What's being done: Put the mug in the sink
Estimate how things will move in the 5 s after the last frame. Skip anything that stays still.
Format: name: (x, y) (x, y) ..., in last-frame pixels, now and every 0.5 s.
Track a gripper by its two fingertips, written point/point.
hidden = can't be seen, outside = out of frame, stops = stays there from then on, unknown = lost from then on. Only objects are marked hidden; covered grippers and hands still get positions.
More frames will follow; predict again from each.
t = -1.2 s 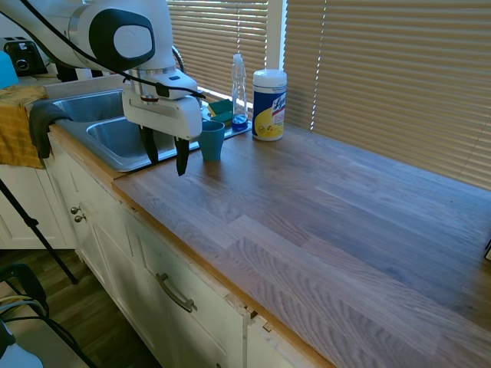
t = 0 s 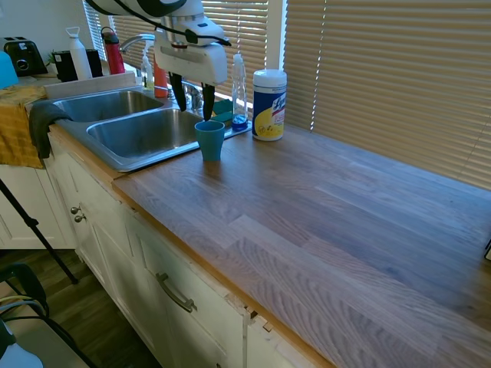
teal cup: (210, 140) (210, 140) (210, 140) (211, 140) (211, 140) (211, 140) (184, 119) (164, 110) (160, 115) (169, 130) (173, 143)
robot gripper: (183, 110)/(206, 121) (198, 123)/(219, 134) (212, 136)/(231, 146) (215, 143)/(229, 150) (217, 148)/(226, 153) (218, 149)/(220, 151) (192, 128)/(195, 130) (171, 119)/(174, 121) (166, 123)/(168, 124) (175, 137)/(177, 138) (178, 147)/(181, 149)

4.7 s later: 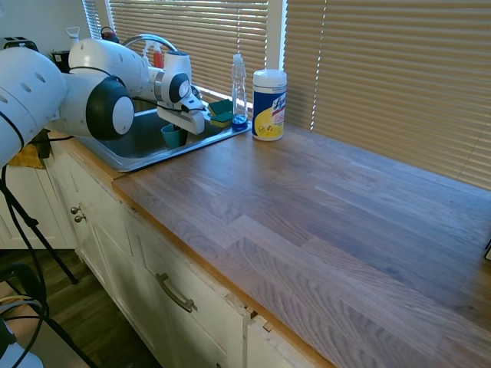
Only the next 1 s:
teal cup: (173, 140) (172, 147) (170, 154)

